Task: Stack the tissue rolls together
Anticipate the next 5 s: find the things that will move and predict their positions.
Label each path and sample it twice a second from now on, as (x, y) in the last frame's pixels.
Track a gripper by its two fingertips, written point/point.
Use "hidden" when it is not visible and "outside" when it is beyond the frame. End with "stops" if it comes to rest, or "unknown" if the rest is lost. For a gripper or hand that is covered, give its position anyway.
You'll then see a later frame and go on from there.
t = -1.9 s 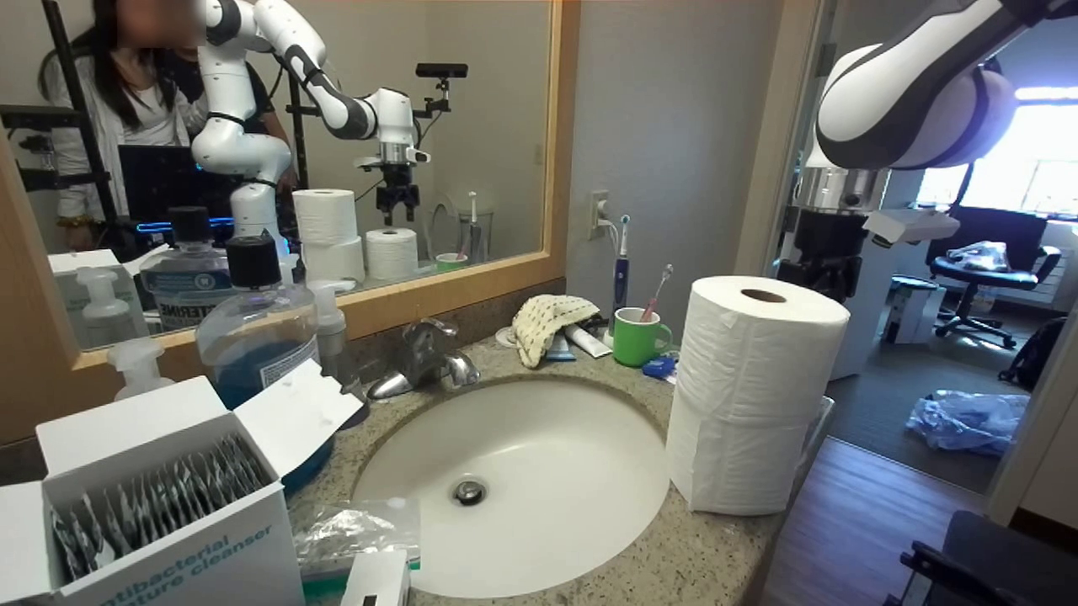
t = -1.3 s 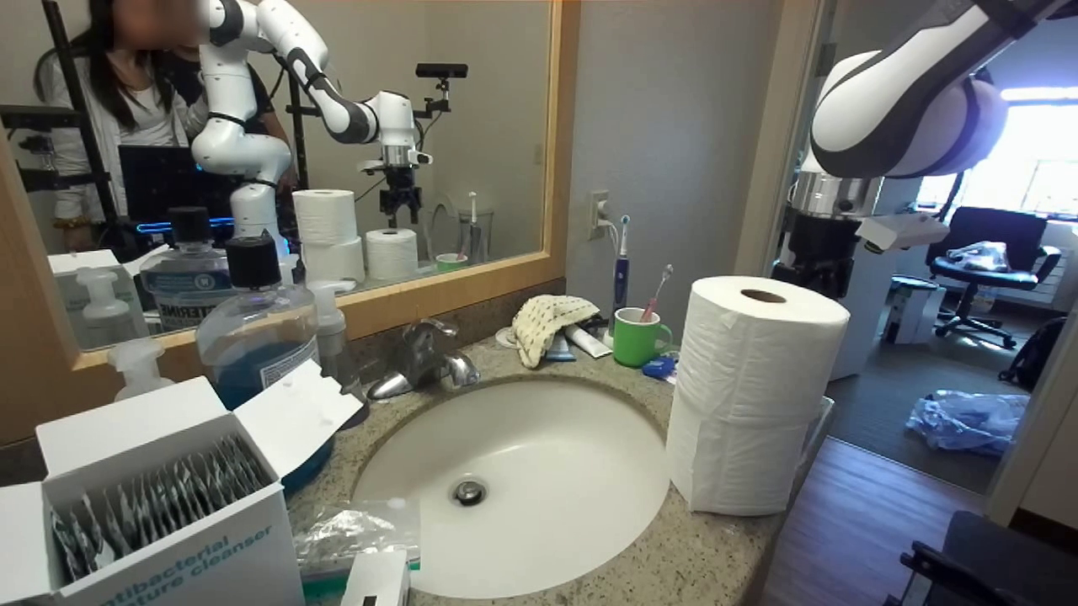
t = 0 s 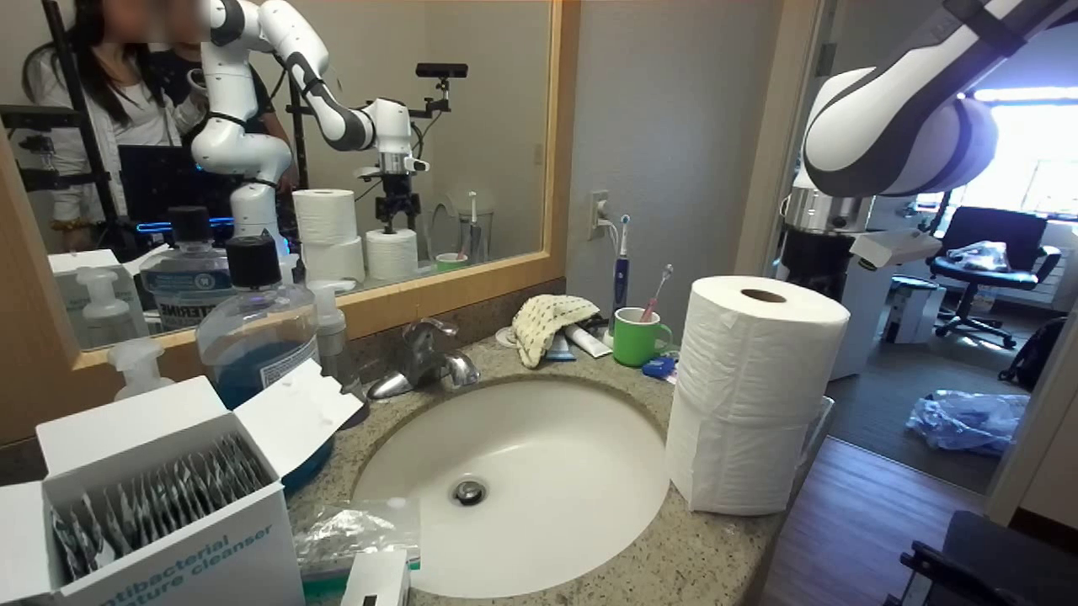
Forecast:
white tissue roll: hidden hidden hidden hidden hidden (785, 286) (845, 196) (864, 108) (821, 81) (809, 89) (813, 117)
gripper: (811, 340)/(777, 353) (809, 357)/(781, 368) (799, 361)/(785, 368) (791, 349)/(778, 355) (778, 309)/(766, 314) (805, 272)/(793, 276) (875, 168)/(864, 170) (899, 69)/(891, 68) (834, 45)/(823, 44) (829, 48)/(818, 46) (819, 95)/(807, 92)

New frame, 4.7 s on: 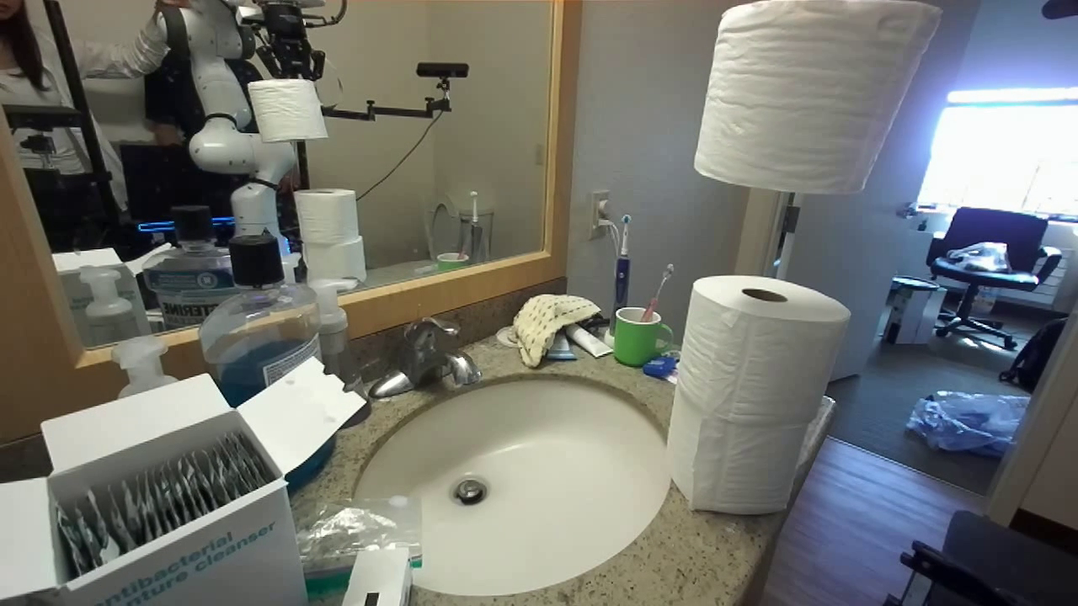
white tissue roll: (810, 94) (814, 128) (818, 162) (820, 187) (823, 195) (824, 212) (821, 225) (801, 231) (782, 238) (785, 241) (791, 239)
gripper: (826, 63)/(815, 60) (816, 106)/(805, 104) (828, 136)/(816, 135) (837, 153)/(825, 152) (838, 161)/(825, 161) (843, 176)/(830, 177) (842, 190)/(829, 192) (815, 189)/(802, 191) (802, 204)/(789, 206) (805, 206)/(792, 208) (813, 201)/(800, 203)

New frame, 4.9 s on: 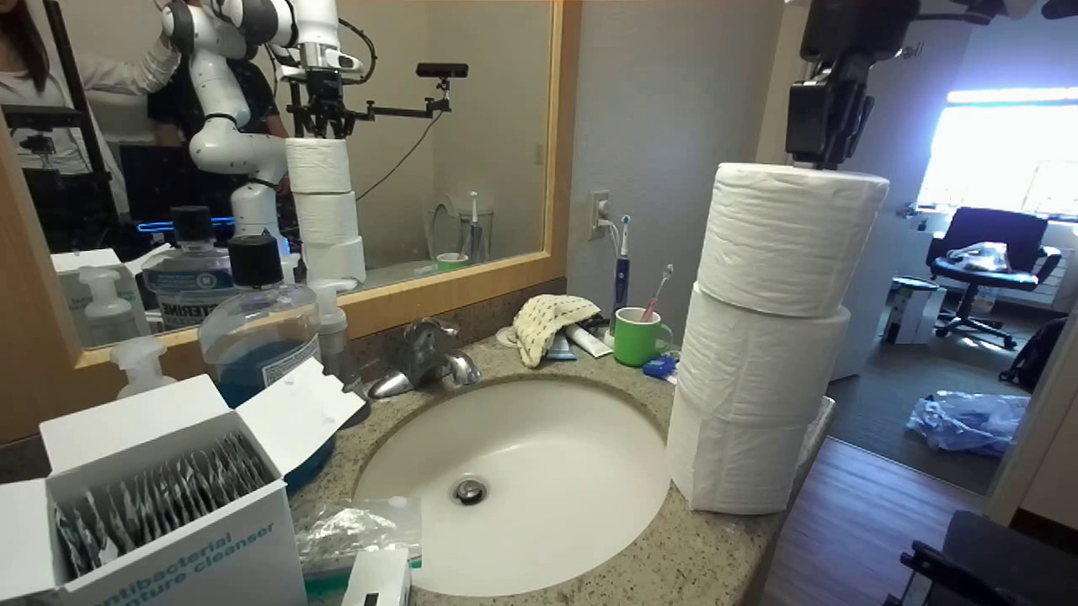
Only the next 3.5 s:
gripper: (811, 202)/(798, 204) (818, 194)/(800, 196) (815, 195)/(803, 196) (818, 190)/(801, 191) (829, 164)/(808, 164) (843, 135)/(827, 133) (892, 133)/(879, 130) (904, 132)/(886, 126)

